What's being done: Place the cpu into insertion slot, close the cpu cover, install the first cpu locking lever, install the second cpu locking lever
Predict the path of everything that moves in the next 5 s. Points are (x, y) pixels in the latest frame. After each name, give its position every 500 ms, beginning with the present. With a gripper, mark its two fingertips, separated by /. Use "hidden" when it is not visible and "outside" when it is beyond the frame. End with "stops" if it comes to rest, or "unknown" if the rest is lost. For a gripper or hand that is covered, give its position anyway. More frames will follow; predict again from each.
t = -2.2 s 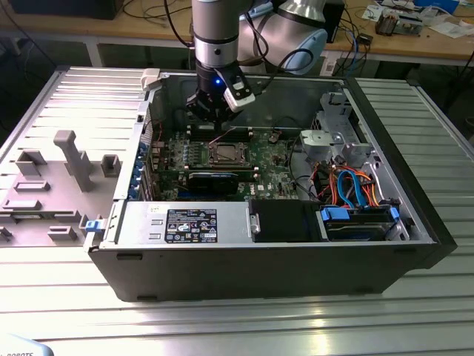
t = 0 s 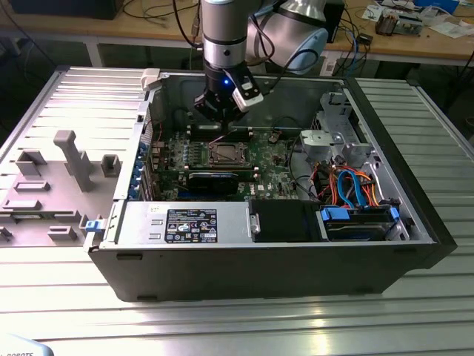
gripper: (225, 133)/(225, 133) (226, 134)/(226, 134) (229, 135)/(229, 135) (231, 136)/(231, 136) (232, 138)/(232, 138) stops

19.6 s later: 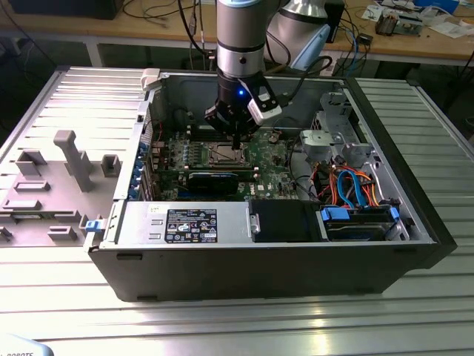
gripper: (236, 148)/(236, 148) (236, 148)/(236, 148) (236, 148)/(236, 148) (237, 153)/(236, 153) (234, 154)/(234, 154) (233, 157)/(232, 157) (226, 159)/(226, 159) (225, 160)/(224, 160) (223, 160)/(223, 160) (220, 161)/(220, 161) (218, 162)/(218, 162)

